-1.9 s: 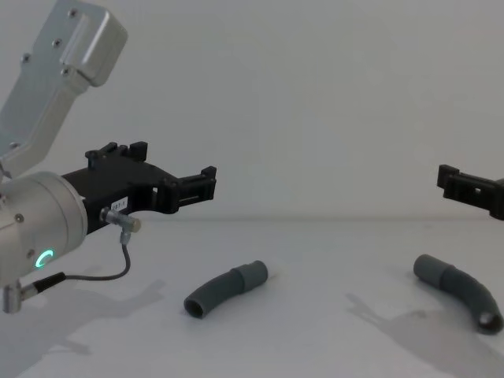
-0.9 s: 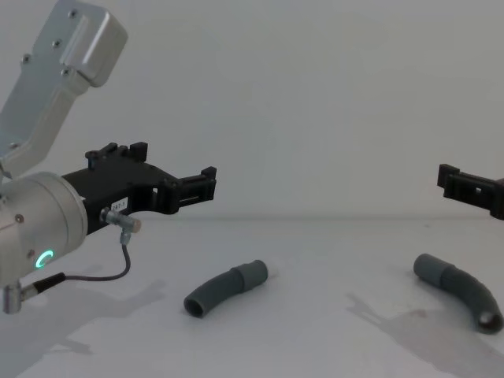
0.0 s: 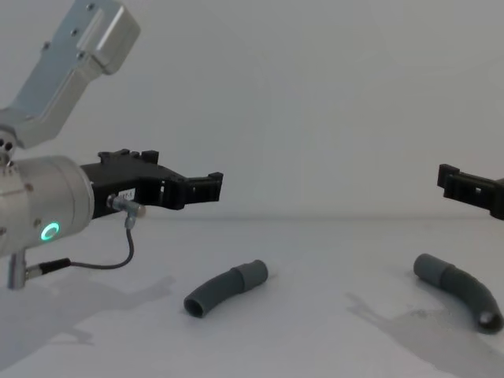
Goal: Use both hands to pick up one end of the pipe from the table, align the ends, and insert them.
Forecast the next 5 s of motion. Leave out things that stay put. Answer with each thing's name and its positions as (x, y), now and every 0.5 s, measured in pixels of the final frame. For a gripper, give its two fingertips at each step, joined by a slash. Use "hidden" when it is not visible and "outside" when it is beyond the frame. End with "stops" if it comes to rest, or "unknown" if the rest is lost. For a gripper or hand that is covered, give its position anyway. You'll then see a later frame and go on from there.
left gripper: (216, 187)/(151, 163) (233, 195)/(175, 173) (244, 218)/(192, 195) (250, 243)/(202, 219) (253, 258)/(206, 236) (255, 267)/(210, 244) (256, 272)/(212, 249) (256, 278)/(214, 255) (256, 282)/(218, 260) (250, 281)/(228, 265) (247, 280)/(234, 268)
right gripper: (445, 176)/(502, 165) (445, 176)/(502, 165) (445, 176)/(502, 165) (445, 176)/(502, 165) (445, 176)/(502, 165) (445, 176)/(502, 165) (445, 176)/(502, 165) (445, 176)/(502, 165) (444, 177)/(502, 166) (440, 182)/(502, 170) (439, 196)/(502, 183)

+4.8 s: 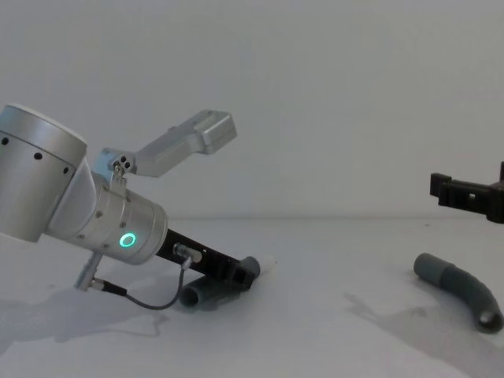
gray hose with white connector: (224, 280) (224, 280) (224, 280) (224, 280) (224, 280) (224, 280) (224, 280) (224, 280) (224, 280) (224, 274) (224, 247)
gray corrugated hose with socket: (462, 289) (462, 289) (462, 289) (462, 289) (462, 289) (462, 289) (462, 289) (459, 291) (456, 293) (454, 289) (459, 261)
left gripper: (247, 280)/(234, 268) (247, 280)/(234, 268) (247, 280)/(234, 268) (247, 280)/(234, 268) (247, 280)/(234, 268) (247, 280)/(234, 268) (247, 280)/(234, 268) (247, 280)/(234, 268) (247, 280)/(234, 268) (247, 275)/(234, 262) (248, 249)/(234, 235)
right gripper: (437, 185)/(502, 173) (441, 211)/(502, 199) (446, 238)/(502, 224) (444, 249)/(496, 234) (442, 261)/(490, 243) (436, 273)/(482, 256) (430, 285)/(474, 269) (435, 290)/(470, 274) (440, 294)/(467, 280) (444, 292)/(465, 280) (449, 266)/(470, 254)

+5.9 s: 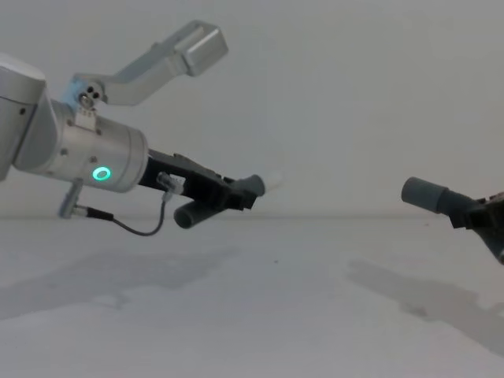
gray hose with white connector: (224, 198) (224, 182) (233, 182) (246, 185) (256, 185) (265, 186) (271, 186) (270, 186) (266, 186) stops
gray corrugated hose with socket: (466, 212) (465, 213) (455, 216) (446, 211) (439, 206) (432, 201) (431, 199) (432, 198) stops
left gripper: (250, 201)/(233, 187) (249, 187)/(235, 170) (258, 189)/(248, 169) (271, 192)/(262, 171) (280, 193)/(272, 172) (289, 194)/(282, 172) (295, 195)/(288, 172) (293, 195)/(286, 172) (289, 194)/(281, 172) stops
right gripper: (457, 220)/(480, 207) (462, 223)/(481, 205) (454, 227)/(467, 205) (443, 221)/(454, 199) (434, 217)/(445, 194) (424, 213)/(435, 190) (421, 211)/(432, 188) (422, 209)/(433, 187) stops

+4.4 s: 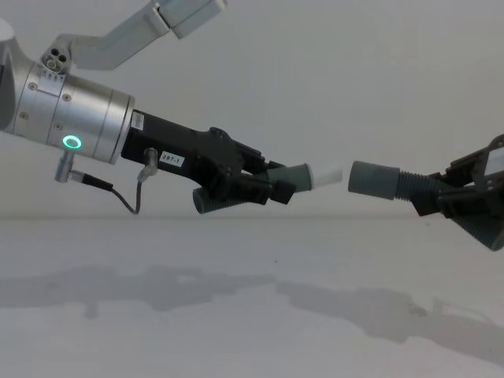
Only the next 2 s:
gray hose with white connector: (264, 184) (265, 182) (268, 181) (272, 181) (274, 182)
gray corrugated hose with socket: (431, 194) (431, 195) (430, 193) (429, 187) (428, 182)
left gripper: (287, 193)/(279, 171) (288, 191)/(281, 169) (292, 191)/(284, 169) (295, 191)/(288, 169) (298, 191)/(290, 169)
right gripper: (421, 205)/(433, 183) (421, 206)/(433, 184) (421, 204)/(432, 183) (419, 198)/(430, 176) (417, 191)/(428, 169)

